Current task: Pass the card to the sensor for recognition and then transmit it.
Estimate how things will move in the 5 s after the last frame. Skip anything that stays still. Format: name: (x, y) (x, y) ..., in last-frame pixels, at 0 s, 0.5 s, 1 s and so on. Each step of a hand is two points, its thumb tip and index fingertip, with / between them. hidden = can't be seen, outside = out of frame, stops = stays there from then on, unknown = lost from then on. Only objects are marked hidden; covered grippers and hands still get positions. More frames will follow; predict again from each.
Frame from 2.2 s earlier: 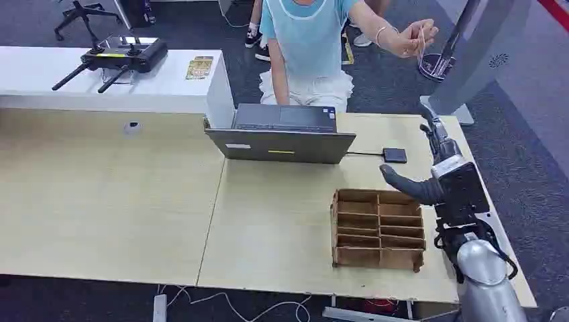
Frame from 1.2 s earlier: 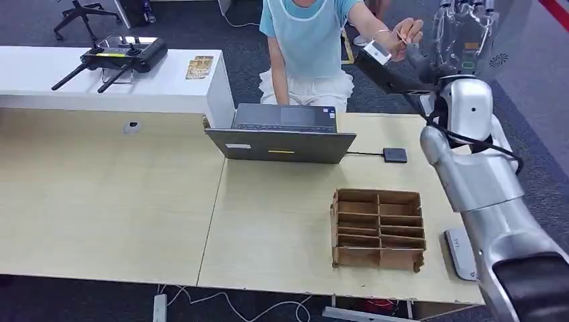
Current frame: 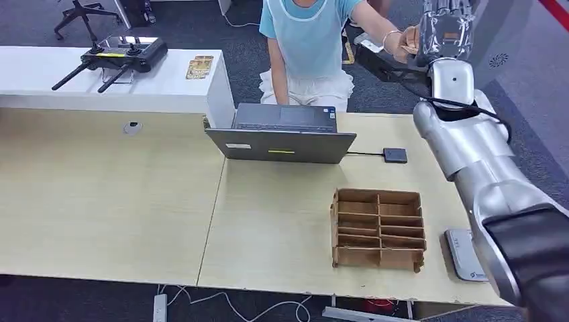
gold printed card: (416, 50) (425, 39) (434, 30) (437, 49) (439, 76) (457, 108) (475, 140) (493, 172) (501, 194) (498, 211) (496, 218)
robot hand: (411, 59)/(428, 0) (420, 47)/(428, 22) (431, 39)/(438, 22) (440, 54)/(444, 38) (448, 73)/(449, 60) (466, 105)/(467, 93) (484, 136)/(485, 126) (501, 168)/(502, 159) (509, 192)/(508, 182) (505, 209)/(505, 199) (502, 215)/(502, 205)
human hand on the right: (410, 48)/(418, 36) (417, 42)/(424, 30) (361, 43)/(379, 38) (332, 71)/(342, 73) (314, 105)/(310, 114) stops

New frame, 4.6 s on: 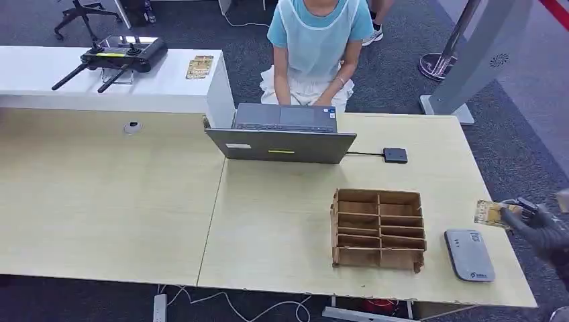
gold printed card: (497, 214) (496, 219) (494, 224) (489, 234) (485, 243) (484, 250) (486, 252) (488, 254) (489, 245) (490, 219) (487, 143)
robot hand: (504, 212)/(504, 202) (502, 216)/(502, 206) (499, 222)/(499, 212) (495, 231)/(494, 221) (491, 240)/(489, 230) (489, 246)/(487, 237) (491, 248)/(489, 239) (493, 250)/(490, 241) (493, 241)/(491, 232) (494, 215)/(492, 206) (491, 140)/(491, 131)

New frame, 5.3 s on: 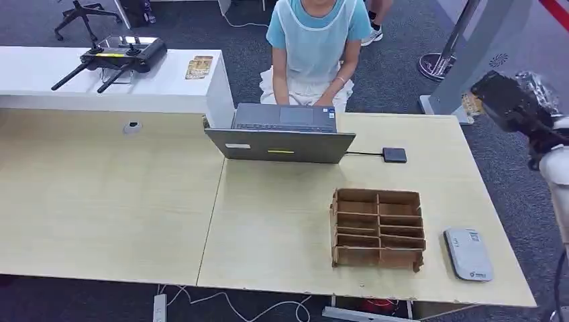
gold printed card: (480, 103) (405, 37) (362, 46) (363, 52) (365, 54) hidden hidden hidden hidden hidden hidden
robot hand: (485, 101)/(487, 92) (403, 44)/(405, 28) (364, 49)/(367, 33) (365, 55)/(368, 39) (365, 62)/(371, 32) (370, 68)/(393, 21) (383, 72)/(428, 18) (443, 134)/(499, 82) (462, 204)/(523, 150) (463, 237)/(521, 185) (459, 257)/(498, 203)
human hand on the right: (313, 105)/(309, 114) (313, 105)/(309, 114) (334, 87)/(336, 96) (359, 66)/(366, 71) (363, 61)/(371, 63) (347, 79)/(351, 84) (319, 105)/(314, 114) stops

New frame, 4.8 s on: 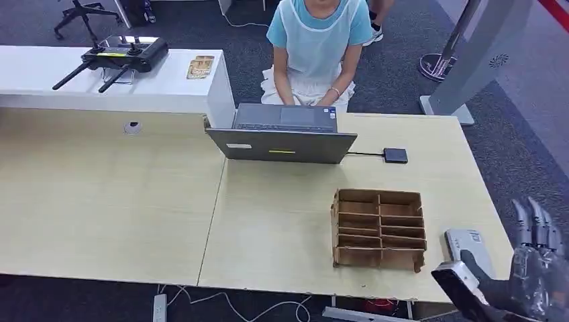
robot hand: (465, 254)/(515, 201) (449, 262)/(474, 206) (438, 255)/(456, 199) (431, 253)/(443, 196) (426, 259)/(436, 202) (416, 263)/(424, 207) (409, 265)/(416, 210) (405, 261)/(411, 208) (402, 258)/(406, 205) (403, 257)/(407, 207) (406, 259)/(412, 213)

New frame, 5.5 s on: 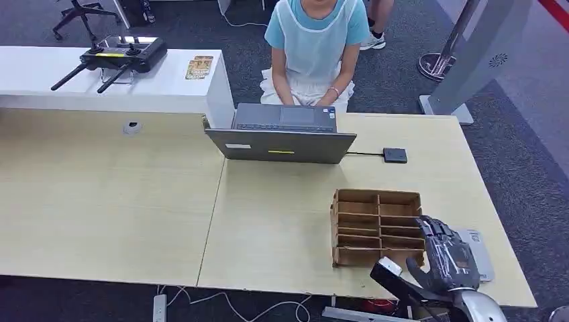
gold printed card: (401, 249) (401, 249) (401, 249) (401, 249) (405, 246) (399, 244) (399, 234) (411, 212) (408, 168) (384, 105) (361, 55)
robot hand: (410, 261)/(417, 220) (408, 257)/(414, 228) (406, 254)/(411, 236) (405, 252)/(407, 244) (405, 250)/(407, 242) (400, 247)/(403, 238) (405, 235)/(408, 227) (412, 215)/(414, 207) (409, 171)/(408, 163) (386, 107)/(384, 99) (363, 58)/(361, 48)

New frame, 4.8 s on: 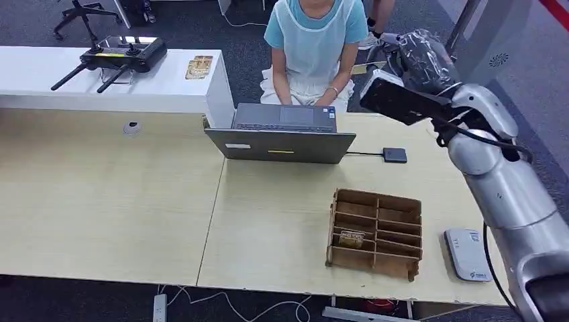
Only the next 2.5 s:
gold printed card: (369, 67) (350, 36) (345, 44) (341, 52) (331, 56) (313, 59)
robot hand: (372, 69)/(370, 60) (350, 40)/(349, 29) (348, 47)/(349, 35) (347, 54)/(349, 38) (345, 62)/(354, 26) (344, 69)/(362, 9)
human hand on the left: outside (298, 93)/(302, 100) (316, 72)/(321, 78) (330, 55)/(335, 61) (322, 58)/(326, 63) (309, 62)/(312, 66)

